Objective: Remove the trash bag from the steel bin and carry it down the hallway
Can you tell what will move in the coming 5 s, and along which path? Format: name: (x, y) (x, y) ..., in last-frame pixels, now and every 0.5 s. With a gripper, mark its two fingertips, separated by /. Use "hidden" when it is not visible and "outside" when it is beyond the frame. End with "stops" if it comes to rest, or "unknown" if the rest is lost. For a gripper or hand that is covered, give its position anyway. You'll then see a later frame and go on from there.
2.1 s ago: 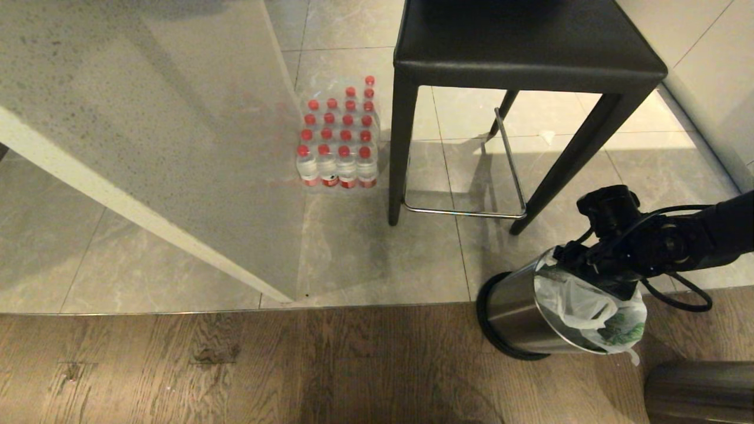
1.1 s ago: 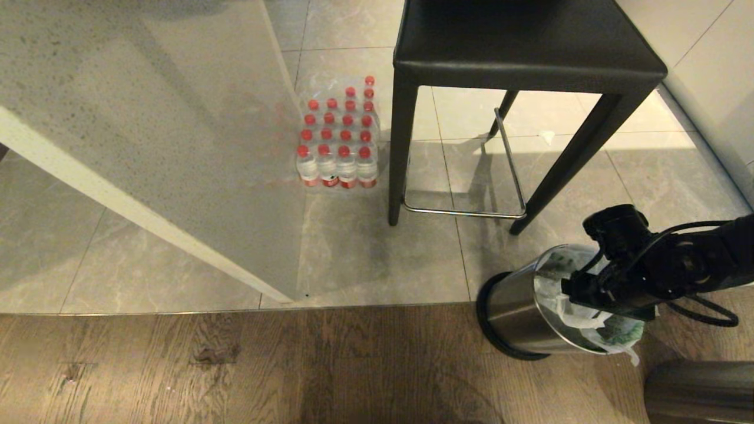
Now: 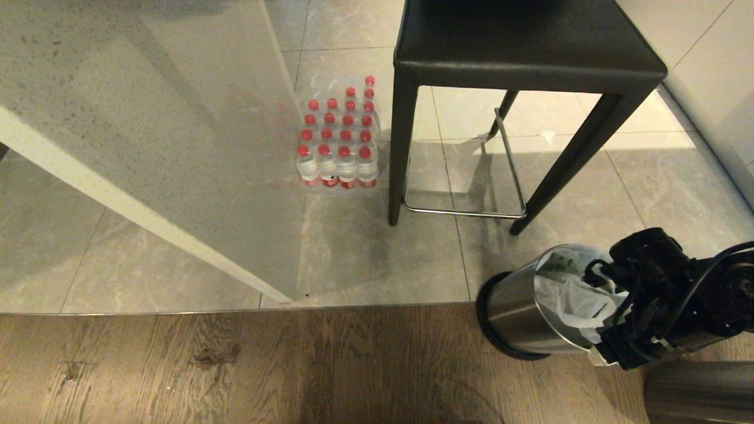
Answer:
white plastic trash bag with green print: (587, 302) (587, 302) (587, 302) (587, 302) (587, 302) (587, 302) (587, 303) (588, 301) (595, 297) (625, 289) (654, 280)
robot's right gripper: (592, 355)/(650, 331) (585, 334)/(633, 301) (573, 316)/(617, 281) (581, 313)/(626, 280) (572, 308)/(616, 278) (566, 300)/(609, 272) (569, 294)/(596, 277) (583, 287)/(584, 286) (605, 288)/(606, 287) (658, 289)/(660, 289) (728, 288)/(730, 288)

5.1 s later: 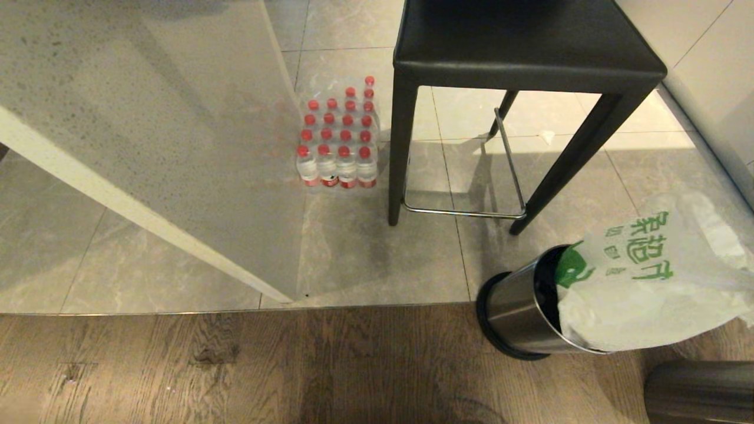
white plastic trash bag with green print: (662, 278) (665, 311) (667, 344) (669, 370) (667, 368) (667, 367) (667, 367) (667, 367) (657, 369) (650, 380) (645, 384)
robot's right gripper: (753, 290)/outside outside outside outside outside stops

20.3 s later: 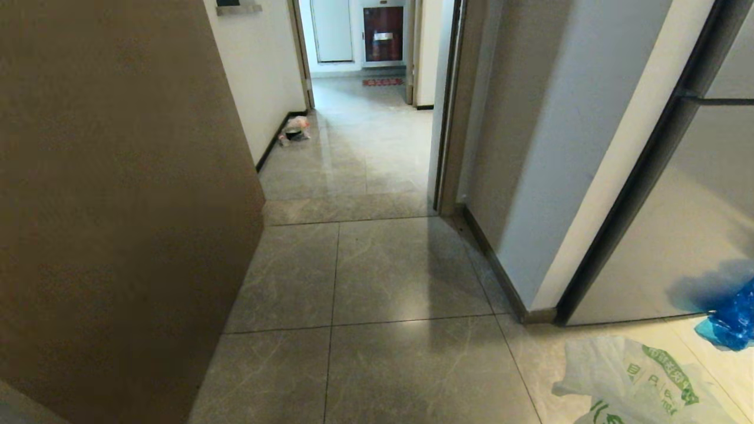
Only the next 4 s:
white plastic trash bag with green print: (641, 392) (640, 392) (642, 392) (640, 393) (640, 391) (632, 390) (613, 396) (645, 393) (624, 393)

